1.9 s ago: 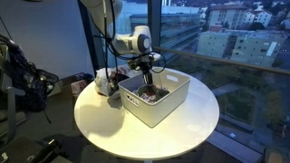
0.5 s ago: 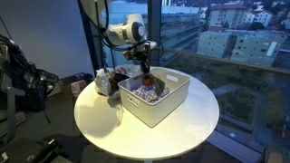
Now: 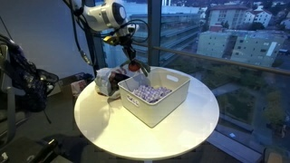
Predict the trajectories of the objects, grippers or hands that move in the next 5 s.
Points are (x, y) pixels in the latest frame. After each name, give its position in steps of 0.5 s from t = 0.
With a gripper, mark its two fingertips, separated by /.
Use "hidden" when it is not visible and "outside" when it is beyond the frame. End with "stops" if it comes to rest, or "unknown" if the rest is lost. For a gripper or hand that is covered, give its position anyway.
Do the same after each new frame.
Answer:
red and green plush toy: (135, 67) (122, 67) (120, 77) (112, 80) (113, 82) stops
gripper: (133, 64)/(133, 63) (120, 64)/(119, 63) (118, 76)/(117, 76) (107, 75)/(106, 75) (114, 74)/(113, 74) (118, 75)/(112, 74) (119, 70)/(108, 67) (134, 65)/(125, 61) (152, 78)/(144, 73) (152, 94)/(145, 88) (153, 102)/(146, 97)

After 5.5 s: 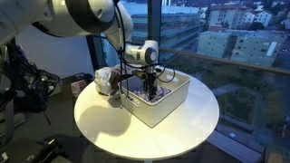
purple checkered cloth: (150, 97) (150, 95) (150, 90) (146, 79) (138, 65) (129, 49) (116, 36) (116, 37) (127, 46) (123, 56) (122, 63)
gripper: (151, 100)/(147, 97) (148, 91)/(148, 91) (148, 76)/(148, 76) (144, 57)/(144, 57) (138, 32)/(138, 32) (123, 11)/(123, 12) outside outside (121, 10)/(120, 10) (114, 27)/(114, 27) (124, 37)/(124, 37)

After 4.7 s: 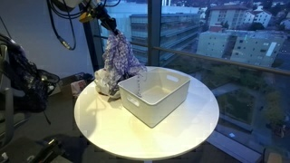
purple checkered cloth: (121, 60) (123, 65) (124, 71) (125, 75) (125, 77) (124, 78) (119, 77) (115, 77) stops
gripper: (117, 33)/(117, 33) (130, 39)/(130, 39) (127, 59)/(127, 59) (112, 69)/(112, 69) (121, 74)/(121, 74) (120, 74)/(120, 74) (108, 72)/(108, 71) (101, 65)/(100, 65) (110, 73)/(107, 73) (117, 66)/(108, 65) (128, 60)/(117, 59)

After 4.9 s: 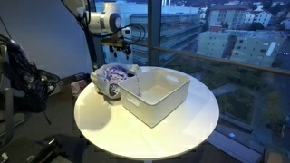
purple checkered cloth: (116, 77) (116, 77) (116, 78) (116, 78) (116, 78) (115, 78) (115, 77) (111, 76) (107, 74) (103, 73) (101, 77)
white and red plastic bag: (113, 81) (113, 81) (113, 81) (113, 81) (113, 81) (113, 81) (112, 81) (108, 78) (104, 76) (100, 75) (100, 78)
gripper: (127, 59)/(116, 58) (123, 71)/(110, 69) (115, 80)/(101, 78) (107, 82)/(93, 80) (105, 82)/(91, 80) (101, 83)/(93, 81) (95, 77)/(95, 77) (89, 66)/(89, 66) (82, 52)/(82, 51) (90, 45)/(90, 45) (97, 57)/(95, 56)

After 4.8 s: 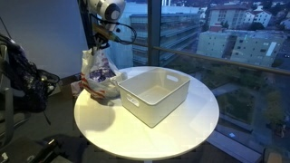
gripper: (96, 53)/(96, 52) (101, 61)/(94, 58) (101, 54)/(88, 51) (118, 55)/(107, 53) (131, 69)/(121, 69) (128, 73)/(119, 73) (124, 78)/(114, 78) (126, 80)/(116, 81) (125, 80)/(121, 81) (127, 79)/(126, 80) (128, 77)/(127, 77)

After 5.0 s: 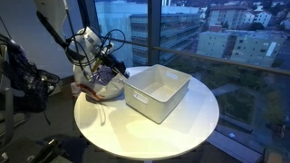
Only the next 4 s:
purple checkered cloth: (103, 77) (102, 77) (103, 77) (104, 76) (107, 73) (110, 72) hidden hidden hidden
white and red plastic bag: (99, 80) (98, 80) (99, 80) (100, 79) (106, 76) (111, 69) (119, 68) stops
gripper: (128, 77)/(127, 77) (129, 77)/(125, 80) (126, 78)/(124, 80) (127, 74)/(127, 75) (132, 57)/(131, 57) (129, 36)/(129, 36) (131, 32)/(131, 32) (129, 42)/(127, 45) (124, 37)/(117, 44)

